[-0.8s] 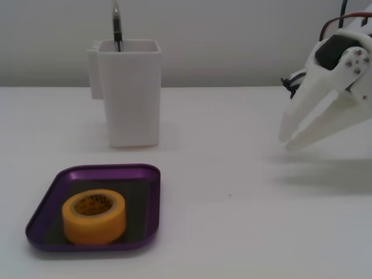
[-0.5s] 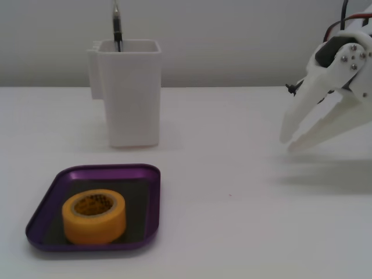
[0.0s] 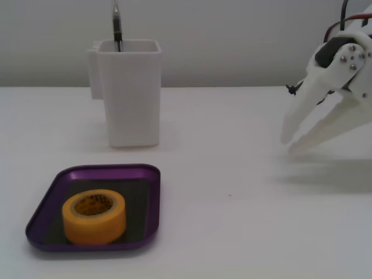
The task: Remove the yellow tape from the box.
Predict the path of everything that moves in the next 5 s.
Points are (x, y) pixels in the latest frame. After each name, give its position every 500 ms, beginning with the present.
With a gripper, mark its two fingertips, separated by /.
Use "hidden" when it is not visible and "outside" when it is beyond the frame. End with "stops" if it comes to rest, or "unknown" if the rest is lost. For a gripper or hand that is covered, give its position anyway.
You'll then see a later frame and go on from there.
yellow tape roll: (94, 216) (94, 216) (94, 216) (90, 213) (96, 193) (129, 56) (197, 101) (240, 167) (235, 177) stops
white robot gripper: (284, 142)/(290, 151) (275, 111)/(286, 124) (162, 145)/(198, 154) (96, 198)/(138, 202) (103, 194)/(131, 199) (142, 63)/(163, 76) (208, 106)/(227, 118) (245, 167)/(268, 174) (241, 169)/(273, 176) (257, 157)/(285, 168) (272, 145)/(297, 159)

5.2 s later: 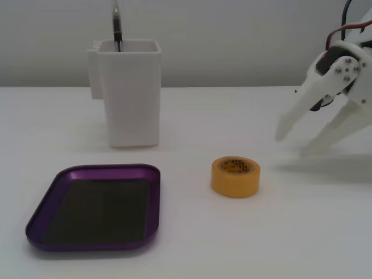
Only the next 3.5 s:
white robot gripper: (278, 140)/(302, 156) (287, 145)/(303, 156) (292, 148)/(303, 156) stops

